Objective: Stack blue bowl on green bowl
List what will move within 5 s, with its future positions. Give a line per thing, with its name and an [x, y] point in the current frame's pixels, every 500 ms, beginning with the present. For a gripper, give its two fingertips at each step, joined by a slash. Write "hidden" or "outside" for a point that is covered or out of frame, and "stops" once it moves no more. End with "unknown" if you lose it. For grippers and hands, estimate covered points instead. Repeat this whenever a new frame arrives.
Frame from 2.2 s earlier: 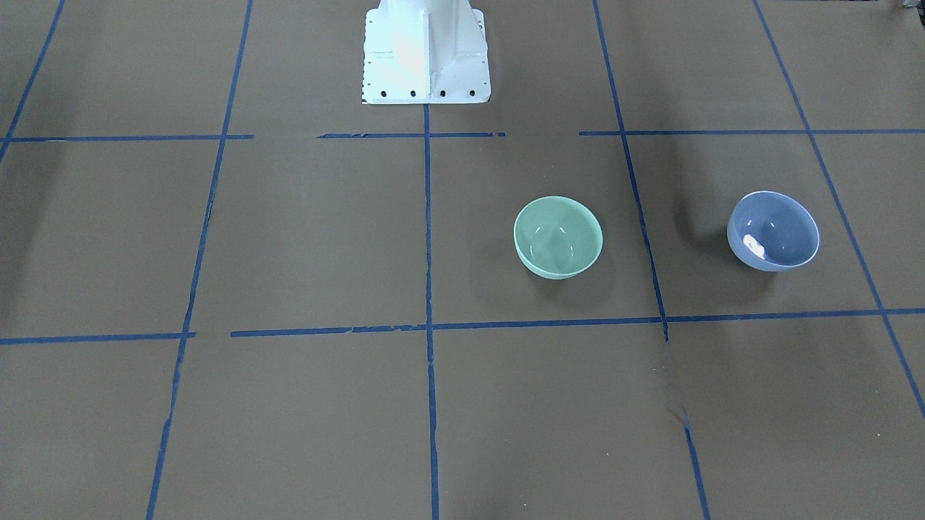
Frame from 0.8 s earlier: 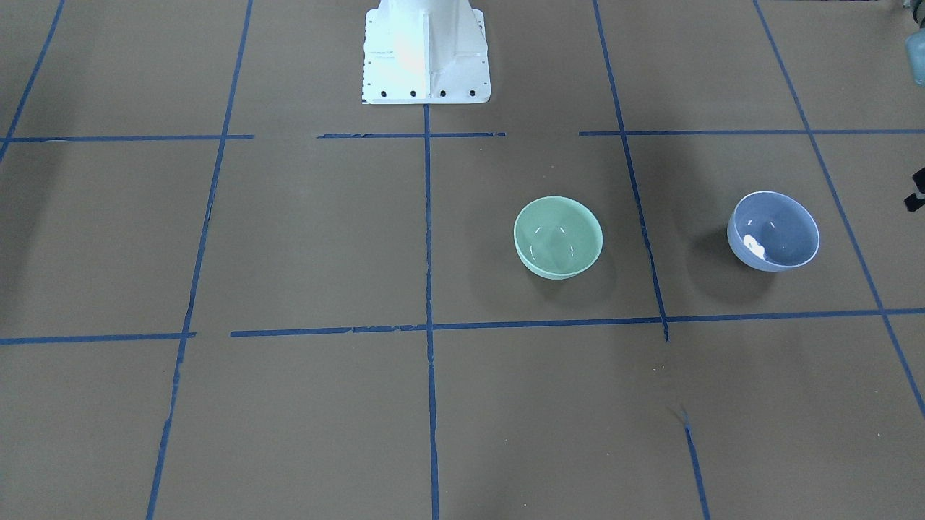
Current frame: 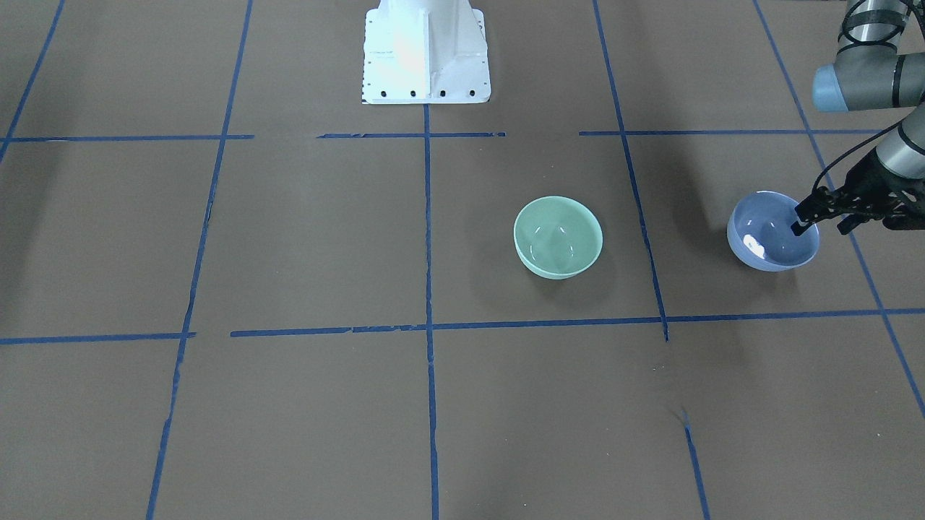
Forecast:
blue bowl: [773, 231] [770, 222] [767, 213] [767, 202] [779, 181] [791, 161] [709, 176] [599, 203] [565, 215] stops
robot's left gripper: [838, 231]/[794, 231] [823, 231]/[781, 231] [802, 233]/[790, 233] [801, 204]/[799, 203] [870, 174]/[867, 174] [866, 154]/[863, 154] [716, 173]/[714, 173] [622, 206]/[620, 206] [596, 216]/[594, 216] stops

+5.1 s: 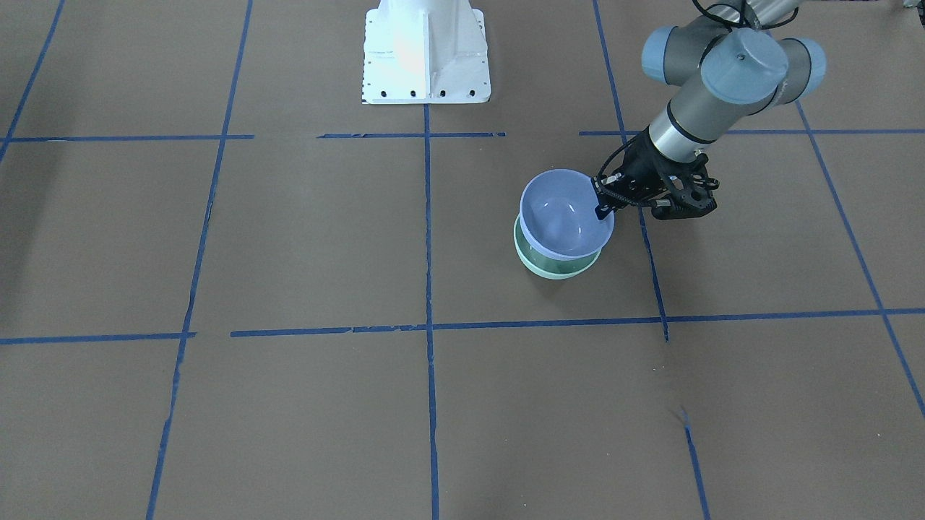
robot's left gripper: [599, 216]/[597, 216] [610, 217]/[590, 218] [625, 211]/[580, 212] [685, 219]/[633, 215] [863, 230]/[793, 219] outside outside outside stops

